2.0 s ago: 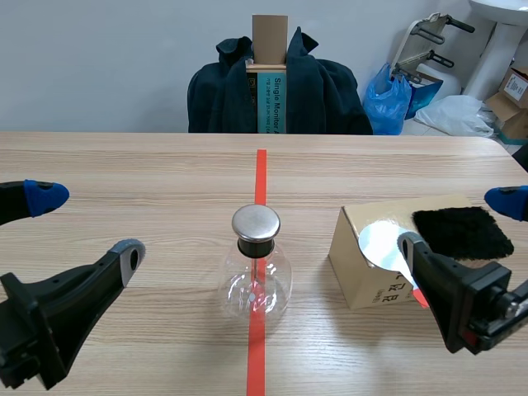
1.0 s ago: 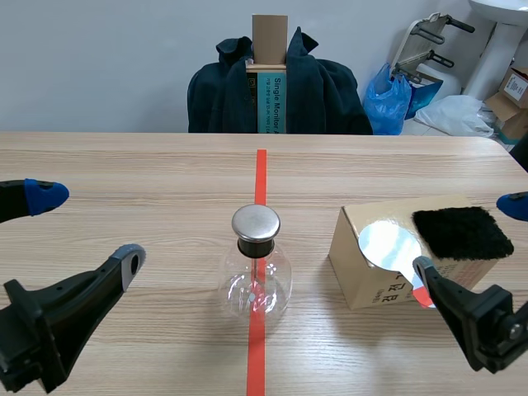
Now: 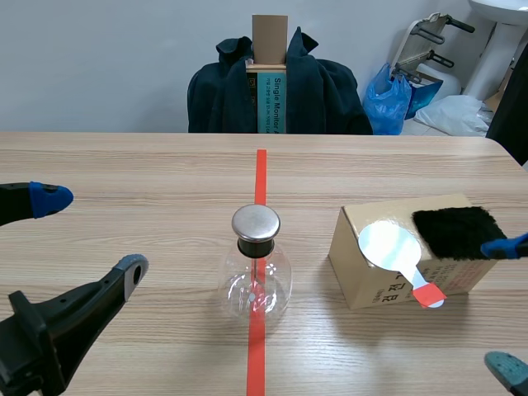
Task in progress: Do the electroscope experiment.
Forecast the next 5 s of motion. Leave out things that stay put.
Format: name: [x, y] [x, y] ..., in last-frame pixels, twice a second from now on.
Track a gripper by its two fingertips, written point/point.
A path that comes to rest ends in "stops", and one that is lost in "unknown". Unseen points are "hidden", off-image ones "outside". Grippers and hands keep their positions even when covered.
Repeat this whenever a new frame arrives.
white round paddle with red-taped handle: [398, 257] [398, 257] [398, 257] [398, 257] [398, 257] [398, 256] [413, 240] [485, 71] hidden hidden hidden
robot's left gripper: [62, 199]/[131, 253] [63, 199]/[131, 253] [63, 199]/[132, 254] [63, 199]/[132, 254] [63, 199]/[132, 254] [63, 199]/[132, 254] [67, 209]/[129, 260] [86, 259]/[103, 278] [113, 276]/[113, 276] [166, 309]/[166, 309] [203, 296]/[203, 296]
robot's right gripper: [491, 362]/[489, 259] [447, 327]/[457, 249] [418, 332]/[423, 260] [420, 332]/[423, 261] [414, 318]/[423, 244] [419, 287]/[420, 277] [433, 267]/[433, 266] [507, 134]/[508, 133] outside outside outside

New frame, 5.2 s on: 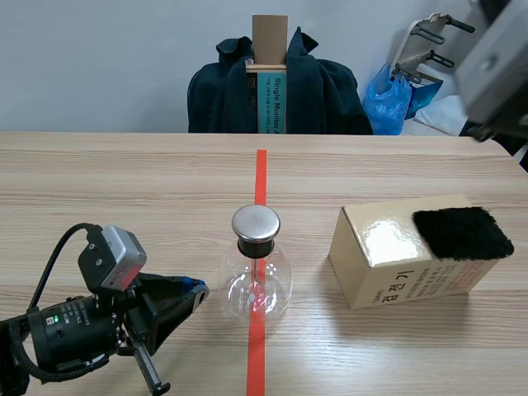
white round paddle with red-taped handle: hidden hidden hidden [299, 199] [279, 212] [287, 205] [330, 181] [337, 177] [298, 198] [282, 209] [282, 209]
robot's right gripper: outside [361, 152]/[361, 151] [349, 205]/[349, 204] [324, 221]/[324, 220] [310, 232]/[310, 231] [314, 229]/[314, 228] [352, 200]/[352, 199] [368, 193]/[368, 192] [325, 218]/[325, 217] [309, 233]/[309, 232] [310, 233]/[310, 232]

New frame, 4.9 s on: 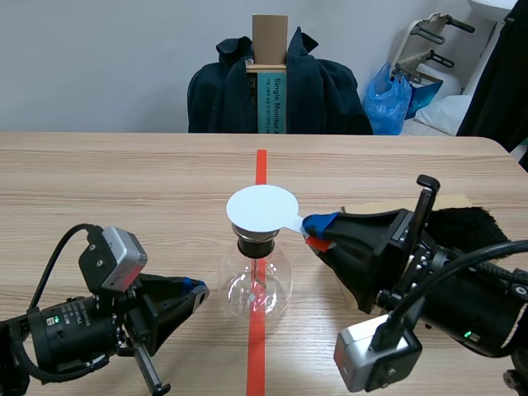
white round paddle with red-taped handle: [275, 215] [311, 188] [378, 158] hidden hidden hidden hidden hidden [467, 245] [478, 246] [483, 247]
robot's left gripper: [201, 288]/[201, 288] [201, 288]/[201, 288] [201, 288]/[201, 288] [201, 288]/[201, 288] [173, 286]/[195, 326] [87, 239]/[117, 329] [74, 244]/[105, 331] [74, 242]/[105, 329] stops
robot's right gripper: [309, 233]/[309, 232] [338, 208]/[338, 207] [398, 176]/[398, 175] outside outside outside outside [498, 268]/[499, 267] [520, 261]/[520, 260] [496, 267]/[496, 267] [498, 282]/[499, 281]

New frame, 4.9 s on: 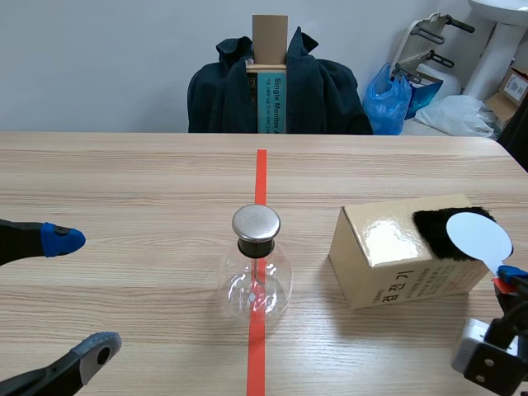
white round paddle with red-taped handle: [486, 247] [473, 246] [483, 241] [466, 240] [458, 238] [457, 236] [488, 227] hidden hidden hidden hidden
robot's left gripper: [74, 241]/[106, 326] [74, 241]/[107, 326] [74, 241]/[107, 326] [73, 241]/[107, 326] [73, 241]/[107, 326] [73, 241]/[107, 326] [73, 240]/[107, 323] [119, 286]/[119, 286] [161, 281]/[161, 281] [192, 290]/[192, 290] [193, 291]/[193, 291]
robot's right gripper: [503, 279]/[504, 278] [491, 279]/[492, 278] [497, 271]/[497, 270] [466, 272]/[466, 271] [506, 265]/[506, 264] [466, 269]/[466, 268] outside outside outside outside outside

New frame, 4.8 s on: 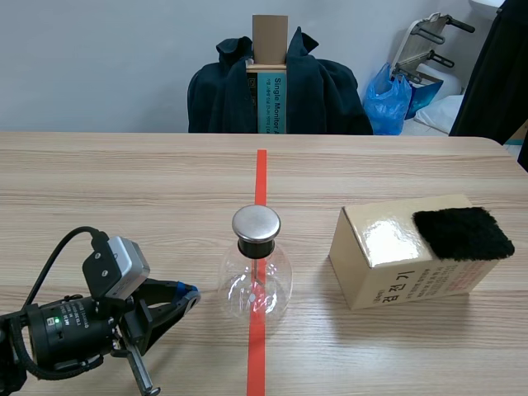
white round paddle with red-taped handle: hidden hidden [297, 151] [293, 186] [275, 203] [257, 219] [283, 206] [310, 192] [310, 195] [291, 208] [269, 220]
robot's right gripper: outside [352, 86]/[352, 85] [319, 181]/[319, 180] [319, 205]/[320, 204] [300, 228]/[300, 227] [288, 240]/[288, 239] [292, 236]/[292, 235] [328, 211]/[329, 210] [343, 212]/[343, 211] [309, 233]/[309, 232] [301, 240]/[301, 239]

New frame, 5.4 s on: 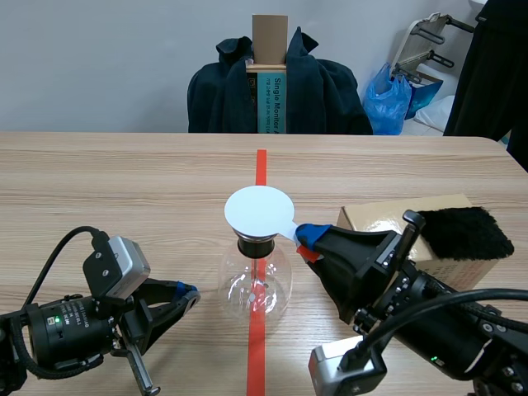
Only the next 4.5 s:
white round paddle with red-taped handle: [269, 220] [295, 204] [320, 188] [304, 198] [287, 207] [277, 213] [277, 213] [281, 210] [292, 203] [298, 199]
robot's right gripper: [301, 240]/[301, 240] [342, 209]/[342, 209] [341, 209]/[342, 209] [309, 232]/[309, 231] [307, 234]/[307, 233] [307, 234]/[307, 233] [307, 234]/[307, 233] [307, 234]/[307, 233] [307, 233]/[307, 233] [350, 205]/[351, 204]

